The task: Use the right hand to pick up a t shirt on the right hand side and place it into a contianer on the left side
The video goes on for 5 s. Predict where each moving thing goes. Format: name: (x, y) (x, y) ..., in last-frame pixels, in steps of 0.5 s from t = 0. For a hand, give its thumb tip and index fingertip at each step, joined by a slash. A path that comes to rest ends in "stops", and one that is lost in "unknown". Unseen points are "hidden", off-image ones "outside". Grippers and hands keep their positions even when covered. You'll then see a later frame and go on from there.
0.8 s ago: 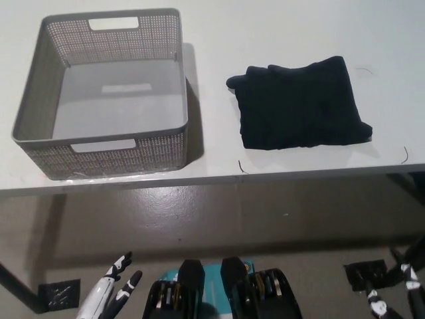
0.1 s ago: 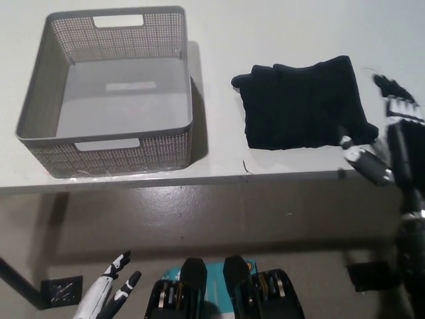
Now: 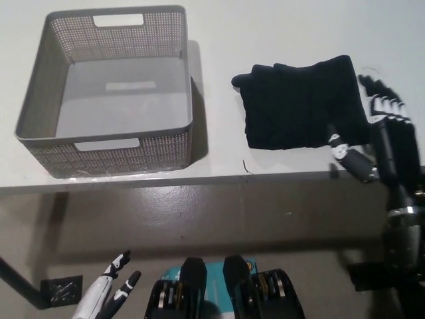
black folded t-shirt: (301, 106) (301, 106) (301, 106) (301, 106) (303, 100) (305, 100) (239, 36) (187, 36) (159, 68) (147, 81) (126, 93)
left robot hand: (139, 272)/(129, 252) (141, 261)/(131, 238) (141, 262)/(132, 238) (142, 260)/(133, 235) (142, 259)/(133, 235) (143, 260)/(135, 235) (145, 259)/(136, 235) (154, 258)/(144, 233) (172, 260)/(162, 233) (187, 263)/(180, 234) (196, 266)/(190, 236)
right robot hand: (330, 125)/(361, 77) (292, 134)/(315, 84) (292, 152)/(314, 108) (299, 146)/(318, 104) (309, 128)/(317, 84) (321, 109)/(333, 73) outside (187, 43)/(178, 3) (165, 52)/(155, 17) (141, 69)/(131, 34) (115, 85)/(102, 46)

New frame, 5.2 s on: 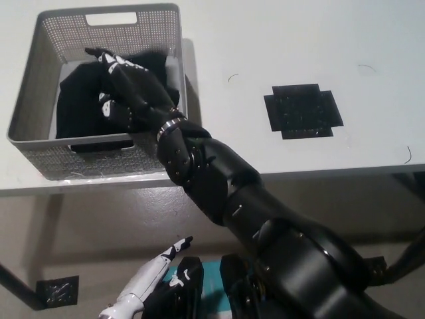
black folded t-shirt: (116, 100) (116, 109) stops
left robot hand: (198, 267)/(192, 238) (195, 265)/(189, 237) (192, 265)/(185, 242) (181, 271)/(174, 247) (162, 265)/(153, 244) (157, 262)/(147, 238) (152, 260)/(143, 236) (151, 261)/(143, 238) (150, 264)/(142, 241) (149, 267)/(141, 244) (149, 269)/(141, 246)
right robot hand: (102, 91)/(86, 50) (91, 116)/(92, 52) (159, 127)/(159, 55) (278, 231)/(281, 163) (354, 310)/(386, 249) (352, 318)/(371, 279) (343, 318)/(359, 274) (348, 318)/(364, 272) (354, 318)/(370, 268) stops

